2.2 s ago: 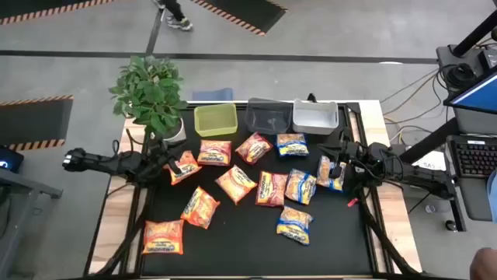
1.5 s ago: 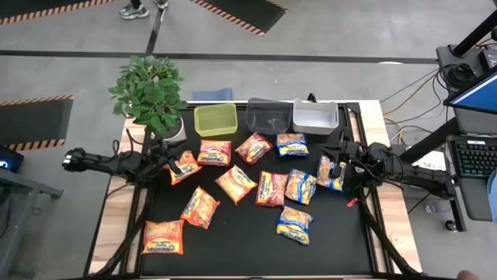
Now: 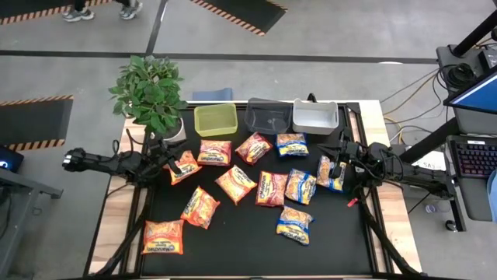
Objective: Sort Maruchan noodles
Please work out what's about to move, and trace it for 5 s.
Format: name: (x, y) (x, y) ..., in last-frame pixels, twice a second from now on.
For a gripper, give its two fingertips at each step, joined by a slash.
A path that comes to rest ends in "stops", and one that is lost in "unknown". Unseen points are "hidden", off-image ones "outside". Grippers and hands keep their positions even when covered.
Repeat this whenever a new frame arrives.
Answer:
left gripper: (186, 141)/(180, 173) (186, 141)/(180, 173) (186, 141)/(180, 173) (186, 141)/(180, 173) (185, 139)/(177, 170) (183, 136)/(172, 165) (181, 137)/(170, 169) (180, 138)/(168, 172) (181, 139)/(169, 174) (188, 141)/(176, 176) (203, 150)/(186, 183)
right gripper: (317, 145)/(332, 177) (317, 145)/(332, 177) (317, 145)/(332, 177) (317, 144)/(334, 174) (317, 140)/(335, 168) (309, 135)/(326, 162) (290, 130)/(307, 155) (270, 126)/(289, 149) (256, 126)/(275, 148) (253, 135)/(271, 158) (259, 144)/(277, 167)

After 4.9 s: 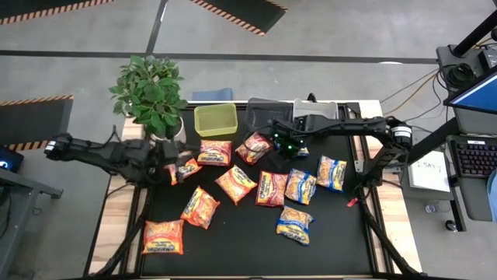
dark red ramen packet: (254, 148) (254, 148) (254, 148) (254, 152) (255, 157) (255, 162) stops
left gripper: (200, 149)/(183, 182) (216, 157)/(198, 187) (224, 160)/(206, 191) (229, 163)/(211, 194) (233, 167)/(215, 196) (237, 170)/(220, 199) (248, 161)/(235, 185) (245, 165)/(231, 187) (245, 165)/(232, 187) (248, 167)/(236, 189) (248, 166)/(237, 188)
right gripper: (259, 144)/(277, 167) (260, 145)/(276, 167) (259, 146)/(274, 168) (259, 151)/(274, 172) (260, 156)/(274, 178) (261, 161)/(274, 183) (276, 160)/(290, 179) (280, 159)/(293, 177) (277, 159)/(290, 176) (269, 157)/(279, 174) (260, 155)/(268, 173)

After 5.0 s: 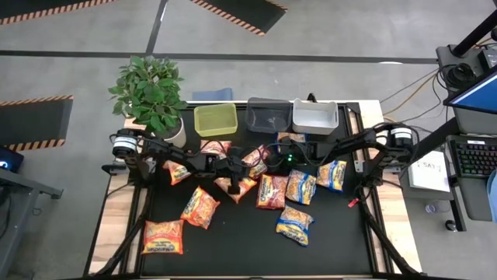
dark red ramen packet: (257, 161) (255, 163) (255, 163) (261, 145) (266, 127) (271, 116) (275, 117) (276, 117) hidden hidden hidden
left gripper: (248, 166)/(237, 188) (248, 166)/(237, 188) (244, 163)/(232, 185) (233, 150)/(228, 168) (228, 139)/(220, 164) (221, 131)/(210, 163) (210, 129)/(198, 161) (208, 128)/(196, 162) (209, 129)/(197, 162) (211, 132)/(197, 165) (212, 120)/(201, 154)
right gripper: (260, 155)/(268, 173) (256, 158)/(262, 171) (256, 162)/(259, 167) (263, 143)/(267, 148) (265, 125)/(269, 130) (268, 115)/(272, 120) (271, 118)/(275, 122) (271, 120)/(275, 124) (269, 117)/(275, 126) (271, 114)/(280, 128) (274, 127)/(284, 143)

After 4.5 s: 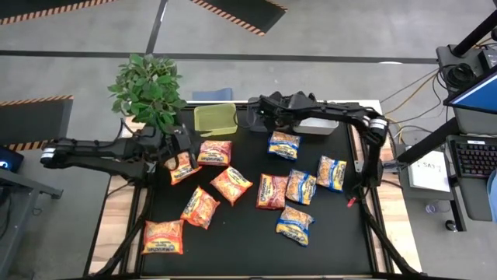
left gripper: (211, 132)/(197, 165) (212, 120)/(201, 154) (213, 108)/(205, 143) (214, 96)/(208, 132) (233, 105)/(227, 147) (229, 101)/(222, 144) (226, 118)/(221, 156) (241, 149)/(235, 174) (257, 149)/(253, 174) (262, 146)/(257, 170) (267, 143)/(261, 167)
right gripper: (271, 114)/(280, 128) (274, 127)/(284, 143) (278, 139)/(289, 157) (281, 152)/(294, 171) (280, 152)/(294, 171) (281, 152)/(294, 171) (282, 153)/(294, 172) (287, 153)/(299, 172) (292, 150)/(303, 169) (292, 146)/(301, 165) (292, 141)/(300, 161)

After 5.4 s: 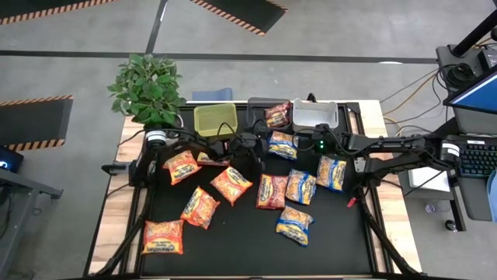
blue ramen packet: (284, 145) (283, 145) (279, 147) (277, 147) (275, 144) (285, 122) (312, 107) (324, 111) (330, 113) stops
left gripper: (268, 143)/(262, 167) (267, 143)/(262, 167) (266, 143)/(261, 166) (266, 143)/(261, 166) (262, 137)/(256, 159) (256, 136)/(243, 155) (253, 139)/(240, 159) stops
right gripper: (294, 138)/(301, 159) (285, 138)/(291, 159) (281, 145)/(285, 156) (279, 147)/(282, 152) (279, 142)/(282, 147) (291, 121)/(294, 126) (311, 107)/(316, 110) (322, 108)/(327, 109) (327, 109)/(332, 109) (328, 109)/(333, 110) (325, 108)/(338, 108)

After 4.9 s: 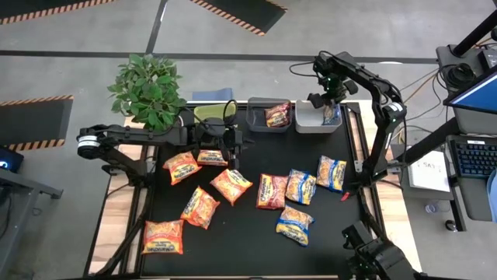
orange ramen packet: (231, 185) (231, 185) (231, 185) (231, 185) (231, 185) (231, 185) (237, 179) (241, 174) stops
left gripper: (254, 142)/(238, 163) (254, 142)/(238, 163) (240, 149)/(231, 170) (231, 159)/(220, 180) (224, 172)/(210, 195) (228, 178)/(215, 198) (234, 174)/(220, 195) (236, 171)/(222, 192) (230, 173)/(216, 194) stops
right gripper: (326, 109)/(337, 110) (321, 103)/(343, 103) (318, 93)/(344, 94) (304, 108)/(321, 123) (286, 138)/(299, 159) (280, 158)/(295, 180) (272, 159)/(286, 179) (264, 159)/(276, 178) (254, 156)/(265, 173) (243, 158)/(256, 171) (241, 163)/(248, 169)

